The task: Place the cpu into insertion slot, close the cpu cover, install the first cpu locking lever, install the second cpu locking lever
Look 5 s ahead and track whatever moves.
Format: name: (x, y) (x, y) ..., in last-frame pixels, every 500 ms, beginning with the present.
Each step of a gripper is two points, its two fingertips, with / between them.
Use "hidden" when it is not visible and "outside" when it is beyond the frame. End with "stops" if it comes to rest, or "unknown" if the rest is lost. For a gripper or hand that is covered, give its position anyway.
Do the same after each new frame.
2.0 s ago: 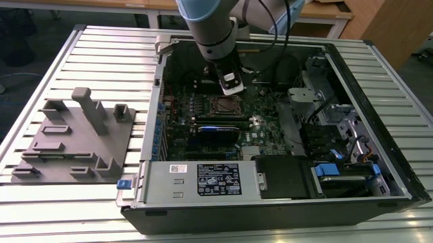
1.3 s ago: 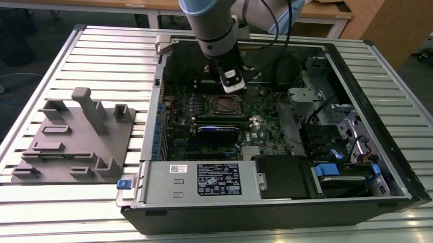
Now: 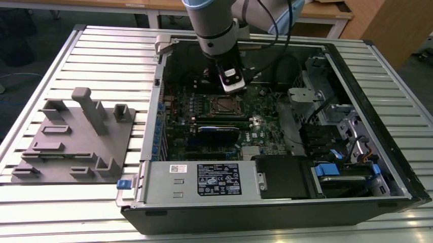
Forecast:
gripper: (232, 98)/(232, 98) (228, 100)/(228, 100) (227, 100)/(227, 100) (227, 100)/(227, 100) (227, 102)/(227, 102) (226, 102)/(226, 102) stops

